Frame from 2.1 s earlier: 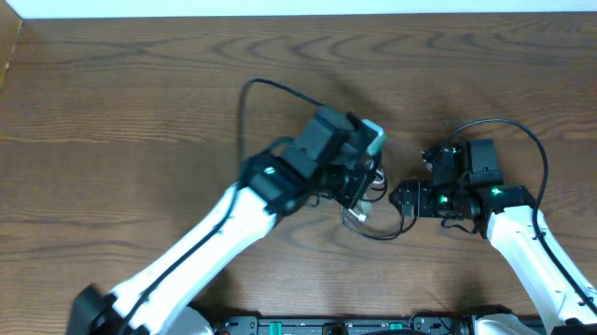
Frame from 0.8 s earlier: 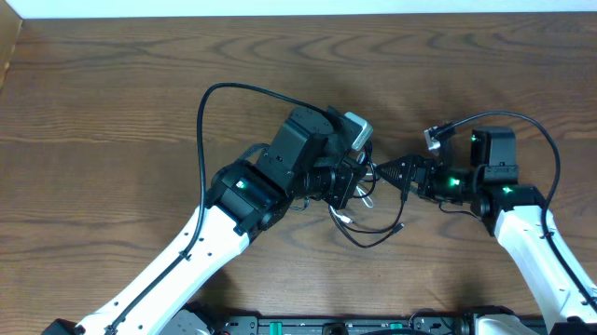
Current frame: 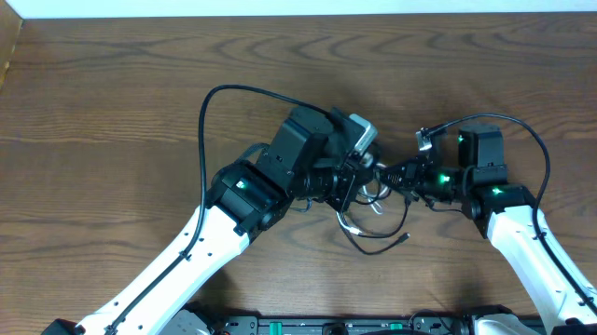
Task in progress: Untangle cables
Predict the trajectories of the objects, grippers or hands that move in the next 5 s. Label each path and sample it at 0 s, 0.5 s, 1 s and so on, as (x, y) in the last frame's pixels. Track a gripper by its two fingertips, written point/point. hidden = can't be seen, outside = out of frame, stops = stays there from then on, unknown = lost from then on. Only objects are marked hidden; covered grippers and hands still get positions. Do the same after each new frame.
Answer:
white cable: (367, 192) (382, 188) (380, 184) (370, 171) (400, 182) (405, 184) (405, 184) (392, 192) (375, 202) (359, 212) (366, 213)
black cable with large USB plug: (377, 199) (401, 207) (397, 204) (376, 191) (389, 185) (392, 184) (392, 184) (384, 193) (375, 205) (366, 216) (371, 218)
black cable with small plugs: (367, 208) (384, 208) (377, 198) (362, 187) (389, 192) (395, 193) (395, 193) (377, 198) (356, 204) (334, 210) (345, 213)
robot's left gripper: (369, 174)/(370, 175) (339, 167)/(341, 167) (309, 165)/(311, 165) (257, 141)/(259, 141) (282, 150)/(313, 159) (321, 154)/(349, 166) (347, 144)/(375, 158) (375, 167)/(379, 170) (365, 173)/(366, 174) (363, 180)/(365, 181) (374, 189)/(375, 190)
robot's right gripper: (377, 176)/(377, 176) (442, 205)/(446, 207) (469, 206)/(472, 208) (486, 214)/(488, 215) (493, 216)/(495, 217) (486, 214)/(492, 219) (472, 211)/(481, 217) (471, 210)/(480, 217) (435, 183)/(448, 189) (383, 188)/(397, 183) (367, 179)/(371, 175)

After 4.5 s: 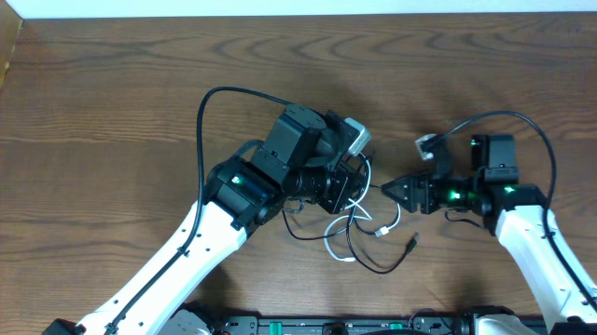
white cable: (359, 212) (366, 213) (375, 214) (389, 211) (385, 211) (384, 211) (384, 211) (379, 211) (372, 210) (362, 207) (351, 202)
black cable with large USB plug: (366, 216) (371, 218) (380, 219) (395, 219) (386, 217) (384, 217) (384, 217) (386, 214) (388, 211) stops
black cable with small plugs: (334, 210) (345, 213) (357, 211) (372, 201) (362, 202) (359, 203) (359, 204) (353, 195) (345, 185) (318, 174) (286, 163)
robot's left gripper: (363, 180)/(365, 181) (374, 189)/(375, 190) (360, 188)/(362, 189) (312, 169)/(313, 169) (333, 185)/(334, 185) (351, 204)/(361, 211) (354, 194)/(364, 200) (360, 199)/(361, 200) (318, 156)/(319, 157) (236, 117)/(238, 117) (152, 117)/(154, 117)
robot's right gripper: (383, 188)/(397, 183) (367, 179)/(371, 175) (384, 194)/(384, 194) (421, 195)/(421, 195) (393, 189)/(393, 189) (392, 190)/(392, 190) (392, 190)/(392, 190) (404, 194)/(404, 194) (416, 195)/(416, 195) (424, 200)/(424, 200) (458, 212)/(458, 212)

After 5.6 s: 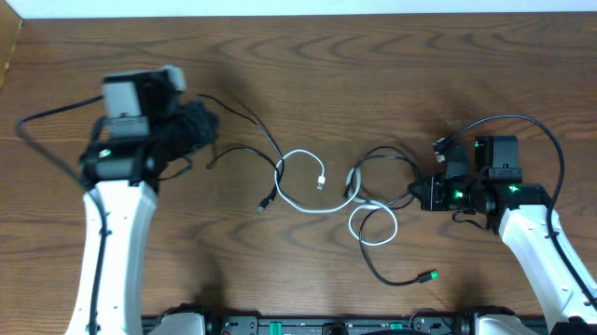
white cable: (337, 197) (338, 208) (339, 209) (340, 210) (349, 210) (359, 205) (353, 196) (342, 195) stops
black cable with large USB plug: (384, 205) (376, 206) (376, 206) (376, 206) (385, 207) (393, 203) (380, 194) (366, 178) (356, 187) (351, 200) (353, 207)
black cable with small plugs: (248, 151) (274, 181) (277, 183) (277, 180) stops
robot's left gripper: (218, 119)/(220, 119) (288, 150)/(307, 148) (334, 174)/(352, 184) (343, 175)/(353, 181) (351, 178)/(352, 179) (347, 169)/(348, 170) (359, 160)/(361, 161) (357, 144)/(359, 145) (357, 154)/(358, 155) (353, 190)/(355, 190) (369, 211)/(370, 212)
robot's right gripper: (410, 188)/(410, 188) (398, 188)/(398, 188) (397, 188)/(397, 188) (396, 189)/(396, 189) (419, 202)/(419, 202) (437, 204)/(457, 208) (411, 197)/(436, 197) (393, 189)/(418, 184) (383, 181)/(400, 173) (387, 181)/(410, 176) (374, 184)/(398, 174)

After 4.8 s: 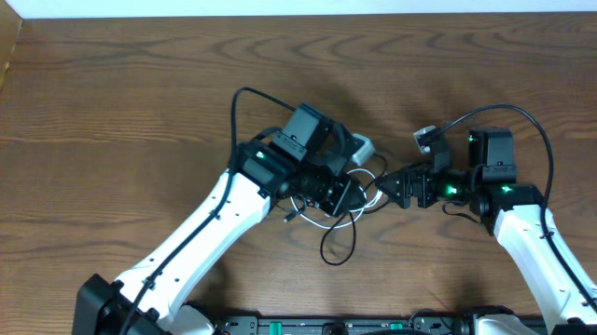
white cable: (343, 196) (343, 197) (343, 197) (342, 197) (342, 197) (342, 197) (342, 197) (343, 197) (335, 170) (351, 144) (403, 143)
black cable with large USB plug: (353, 207) (353, 207) (353, 207) (353, 207) (354, 207) (355, 207) (357, 207) (360, 195) (370, 132) (414, 74) (471, 82)
robot's left gripper: (364, 204)/(365, 205) (357, 201)/(359, 202) (341, 186)/(343, 187) (364, 193)/(365, 194) (365, 194)/(366, 195) (370, 196)/(371, 197) (367, 194)/(377, 203) (315, 177)/(331, 185) (284, 165)/(303, 170) stops
robot's right gripper: (377, 182)/(402, 172) (371, 188)/(393, 177) (368, 171)/(391, 177) (365, 162)/(377, 187) (370, 172)/(372, 177) (371, 172)/(372, 176) (371, 174)/(371, 174) (378, 172)/(378, 172) (378, 112)/(378, 112) (459, 20)/(459, 20) (519, 23)/(519, 23)

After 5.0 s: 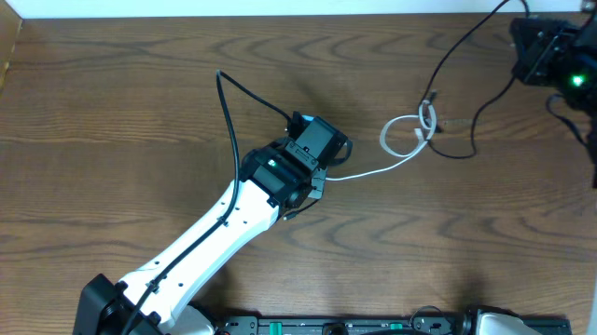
white cable: (403, 143) (394, 161) (374, 164) (362, 162) (380, 164) (341, 170) (337, 180) stops
black cable with large USB plug: (471, 82) (457, 100) (437, 96) (430, 103) (447, 113) (415, 88) (436, 112) (459, 116) (522, 149) (557, 166) (566, 172)
robot's left gripper: (288, 165)/(307, 169) (347, 146)/(374, 154) (373, 126)/(404, 136) (319, 116)/(324, 117) (305, 109)/(309, 109) (322, 120)/(333, 121) (321, 122)/(333, 123) (303, 149)/(317, 150) (286, 160)/(299, 161) stops
robot's right gripper: (519, 23)/(519, 23) (491, 50)/(491, 50) (468, 52)/(468, 52) (479, 61)/(479, 61) (483, 65)/(483, 65) (450, 60)/(450, 60) (452, 59)/(452, 59) (493, 65)/(493, 65) outside outside outside

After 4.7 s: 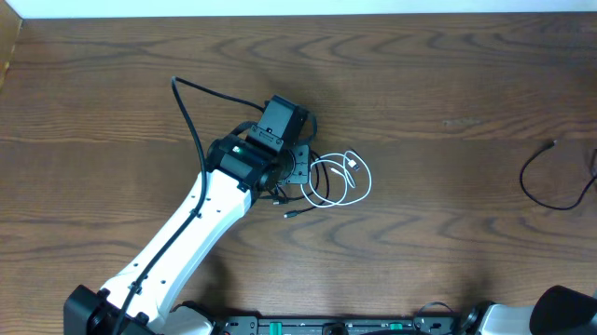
white cable: (337, 180) (337, 180) (337, 180) (337, 180) (337, 180) (337, 180) (337, 180) (333, 166) (337, 134) (402, 97) (454, 100)
black cable with small plugs: (296, 178) (296, 178) (296, 178) (296, 178) (296, 178) (296, 178) (296, 178) (296, 178) (296, 178) (308, 178) (327, 180)
robot's left gripper: (285, 161)/(298, 162) (285, 162)/(298, 163) (285, 162)/(298, 163) (279, 162)/(293, 162) (249, 164)/(267, 163) (223, 165)/(243, 161) (223, 165)/(243, 161) (223, 166)/(243, 162) (223, 166)/(243, 162) (223, 166)/(243, 162) (231, 164)/(253, 160)
robot's right gripper: outside outside outside (518, 94)/(555, 108) (414, 133)/(447, 133) (339, 169)/(361, 158) (338, 178)/(346, 175) (337, 174)/(337, 174) (349, 88)/(349, 88) (458, 42)/(458, 42) (517, 28)/(517, 28)

